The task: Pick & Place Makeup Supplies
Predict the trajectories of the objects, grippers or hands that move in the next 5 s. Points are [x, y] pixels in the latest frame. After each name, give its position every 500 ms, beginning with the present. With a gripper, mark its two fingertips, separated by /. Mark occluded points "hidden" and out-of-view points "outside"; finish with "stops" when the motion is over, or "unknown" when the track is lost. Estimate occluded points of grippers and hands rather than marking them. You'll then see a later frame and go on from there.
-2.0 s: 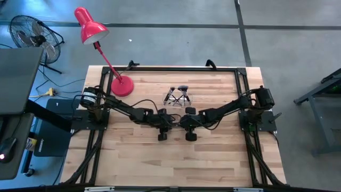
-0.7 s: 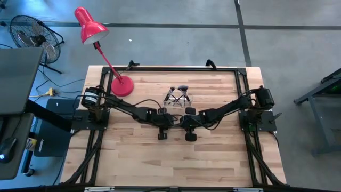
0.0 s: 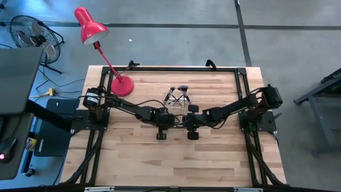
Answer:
thin makeup brush: [178, 125] [178, 125] [179, 125] [179, 125] [179, 125] [179, 125] [178, 123] [172, 101] [186, 91] [184, 93] [182, 95]
robot's left gripper: [168, 126]/[168, 126] [168, 126]/[168, 126] [169, 127]/[169, 127] [170, 126]/[170, 126] [170, 126]/[170, 127] [166, 123]/[166, 127] [157, 117]/[157, 121] [151, 103]/[152, 106] [147, 95]/[147, 97] stops
robot's right gripper: [183, 126]/[183, 121] [183, 130]/[183, 124] [181, 129]/[181, 123] [181, 128]/[181, 125] [181, 128]/[181, 128] [183, 128]/[183, 128] [182, 126]/[182, 125] [173, 105]/[173, 105] [186, 93]/[186, 93] [184, 94]/[184, 93] [182, 95]/[183, 94]

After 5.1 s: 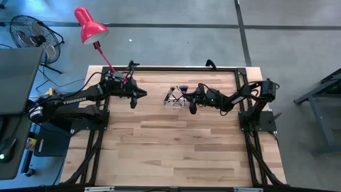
robot's right gripper: [183, 96]/[183, 96] [182, 96]/[184, 93] [181, 94]/[183, 91] [179, 98]/[179, 95] [174, 100]/[175, 95] [178, 101]/[179, 97] [177, 102]/[177, 97] [177, 102]/[177, 100] stops

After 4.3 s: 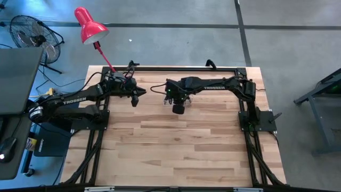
thin makeup brush: hidden hidden [182, 105] [182, 104] [183, 102] [184, 101] [185, 96] stops
robot's right gripper: [176, 103]/[176, 101] [176, 103]/[177, 102] [176, 104]/[177, 103] [178, 103]/[178, 103] [178, 101]/[178, 101] [177, 100]/[177, 99] [180, 94]/[180, 93] [184, 88]/[184, 88] [170, 88]/[170, 88] [168, 92]/[168, 90] [169, 91]/[171, 87]

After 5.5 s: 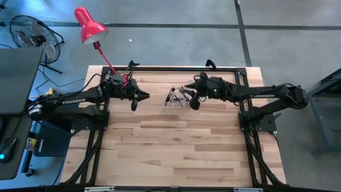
robot's left gripper: [149, 94]/[150, 96] [147, 106]/[147, 106] [139, 110]/[139, 110] [135, 110]/[135, 110] [135, 113]/[135, 113] stops
robot's right gripper: [182, 89]/[183, 86] [194, 99]/[195, 99] [195, 98]/[195, 98] [195, 99]/[195, 99] [195, 101]/[195, 101] [196, 107]/[196, 107] [207, 111]/[207, 111] [213, 113]/[213, 113] stops

